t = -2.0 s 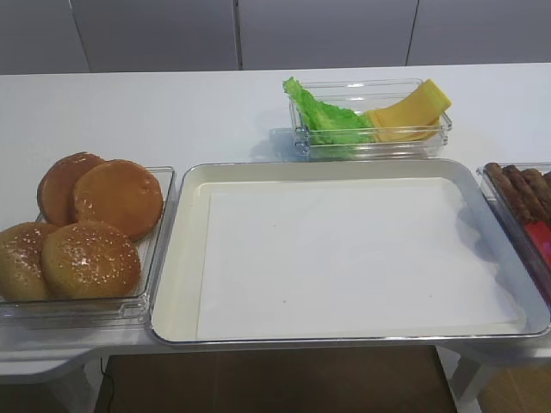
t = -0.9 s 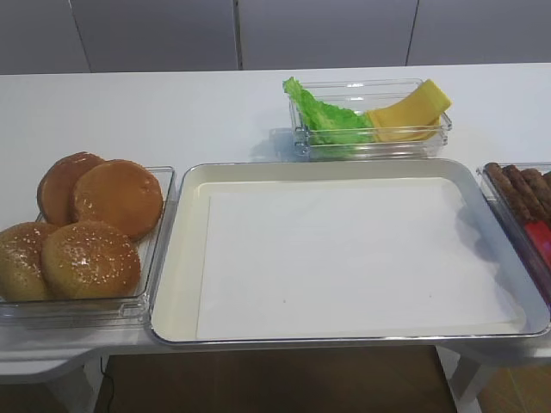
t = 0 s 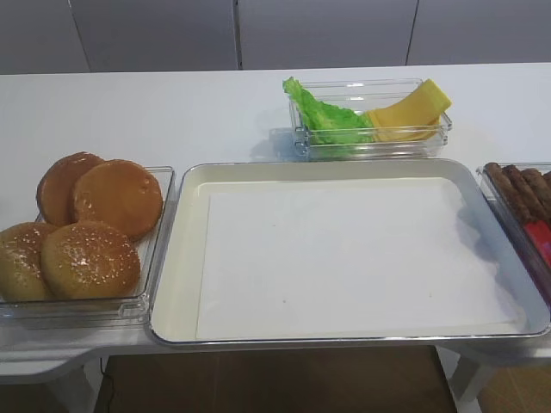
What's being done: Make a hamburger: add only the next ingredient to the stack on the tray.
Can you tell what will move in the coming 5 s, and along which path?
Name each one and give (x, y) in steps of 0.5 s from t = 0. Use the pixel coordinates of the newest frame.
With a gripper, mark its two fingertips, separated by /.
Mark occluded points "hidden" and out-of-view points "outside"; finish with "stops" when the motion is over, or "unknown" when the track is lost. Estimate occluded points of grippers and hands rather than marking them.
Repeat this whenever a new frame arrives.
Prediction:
plain bottom bun half: (73, 190) (73, 190) (73, 190) (73, 190) (73, 190) (73, 190) (73, 190) (72, 186) (71, 183) (92, 163) (127, 129)
black robot gripper: outside (70, 123)/(28, 131) (67, 136)/(32, 137) (63, 146)/(35, 148) (70, 157)/(46, 158) (74, 164)/(55, 164) (78, 170)/(63, 169) (76, 166)/(63, 165) (74, 162)/(63, 160) (94, 139)/(84, 135) (129, 102)/(119, 98)

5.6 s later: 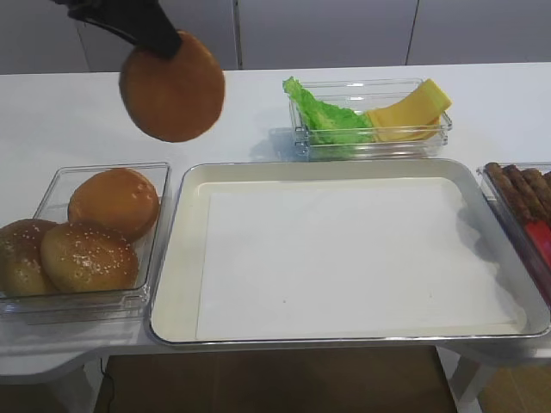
plain bottom bun half: (172, 87) (221, 124) (269, 161) (317, 198) (321, 212) (322, 221) (324, 232) (331, 258) stops
black robot gripper: (172, 55)/(164, 50) (227, 99)/(221, 101) (281, 143)/(278, 151) (335, 187)/(335, 202) (342, 201)/(340, 216) (347, 211)/(345, 227) (354, 220)/(346, 234) (377, 238)/(338, 242) (360, 220)/(319, 226) (297, 182)/(257, 187) (163, 122)/(126, 111)

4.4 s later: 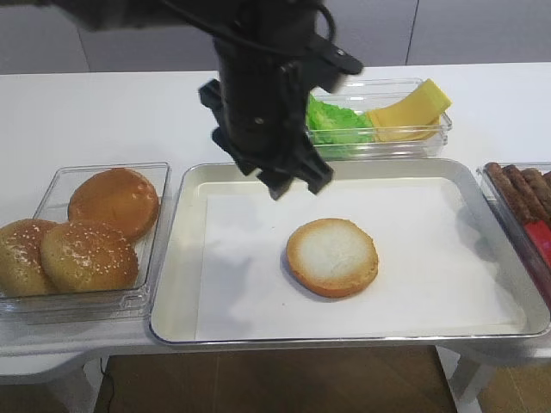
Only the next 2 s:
black robot gripper: (316, 191)/(275, 198) (163, 122)/(126, 111) outside outside outside

